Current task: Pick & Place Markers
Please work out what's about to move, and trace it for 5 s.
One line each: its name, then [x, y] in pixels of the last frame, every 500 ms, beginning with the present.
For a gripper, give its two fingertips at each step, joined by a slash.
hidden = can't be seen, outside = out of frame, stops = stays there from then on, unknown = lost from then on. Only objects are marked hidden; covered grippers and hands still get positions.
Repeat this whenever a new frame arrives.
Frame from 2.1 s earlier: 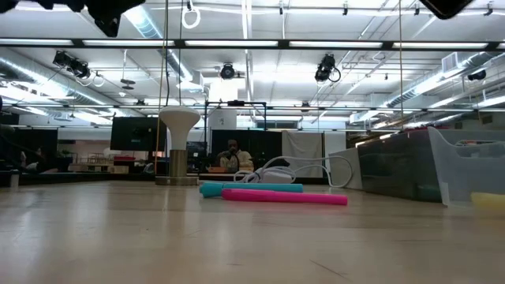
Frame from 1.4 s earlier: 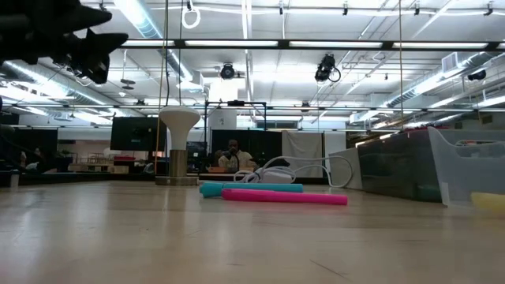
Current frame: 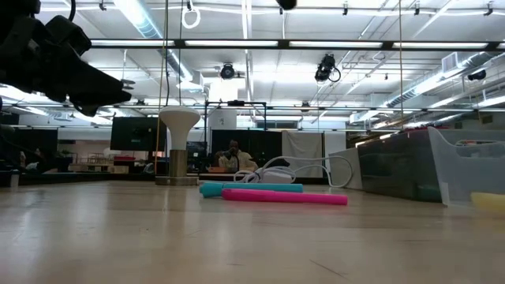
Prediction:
teal marker: [251, 189] [251, 189] [251, 189] [251, 189] [251, 189] [251, 190] [260, 180] [276, 155] [294, 97] [312, 72] [334, 98]
pink marker: [284, 196] [284, 196] [284, 196] [284, 196] [283, 197] [265, 203] [254, 206] stops
robot's right gripper: outside outside/[276, 2] [290, 25]/[287, 41] [276, 108]/[273, 115] [286, 179]/[284, 178] [281, 192]/[279, 188] [278, 201]/[278, 199] [300, 153]/[300, 154] [318, 73]/[319, 75] [321, 65]/[324, 67] [346, 96]/[349, 97]

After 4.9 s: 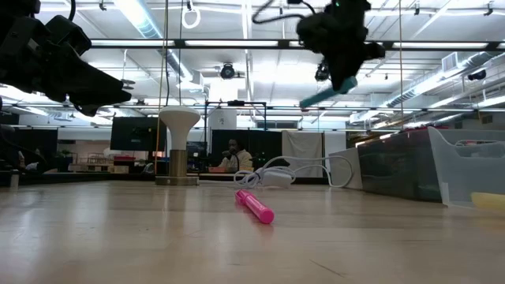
teal marker: [328, 93] [359, 118] [367, 127] [368, 130] hidden hidden hidden hidden hidden hidden hidden
robot's right gripper: [338, 89]/[341, 90] [366, 116]/[369, 116] [370, 126]/[374, 126] [373, 143]/[377, 142] [386, 171]/[390, 170] [382, 176]/[394, 174] [375, 167]/[389, 165] [361, 125]/[373, 125] [359, 120]/[371, 121] [343, 105]/[358, 108] [373, 108]/[394, 111]

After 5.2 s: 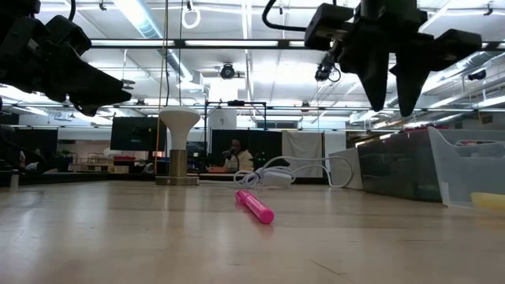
pink marker: [254, 206] [254, 206] [254, 206] [254, 206] [254, 206] [260, 206] [271, 184] [281, 120] [327, 88] [417, 76] [473, 97]
robot's right gripper: [377, 111]/[401, 115] [296, 91]/[322, 97] [243, 85]/[272, 93] [242, 147]/[274, 152] [240, 204]/[276, 208] [258, 212]/[275, 214] [276, 203]/[276, 203] [291, 112]/[291, 112] [309, 80]/[309, 80] [436, 60]/[437, 60] outside

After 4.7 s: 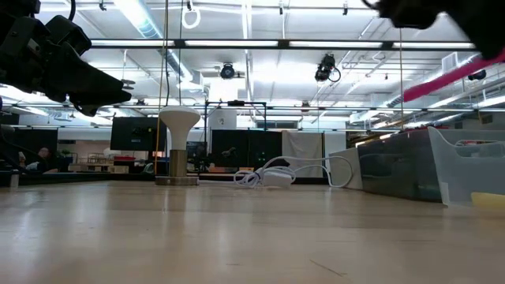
pink marker: [459, 73] [482, 112] [500, 150] [500, 177] [500, 192] [500, 199] stops
robot's right gripper: [494, 58]/[495, 58] outside outside outside outside [491, 63]/outside [351, 8]/[342, 24] outside [357, 13]/[356, 20] [369, 70]/[371, 76] [377, 96]/[379, 102]

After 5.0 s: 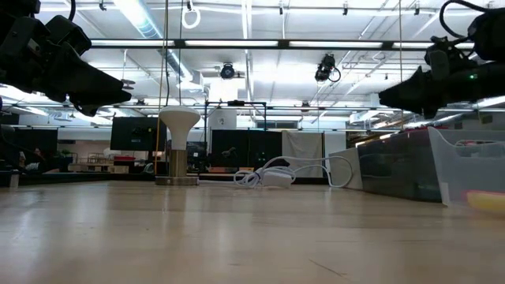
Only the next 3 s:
robot's right gripper: [377, 96]/[379, 102] [381, 86]/[382, 93] stops

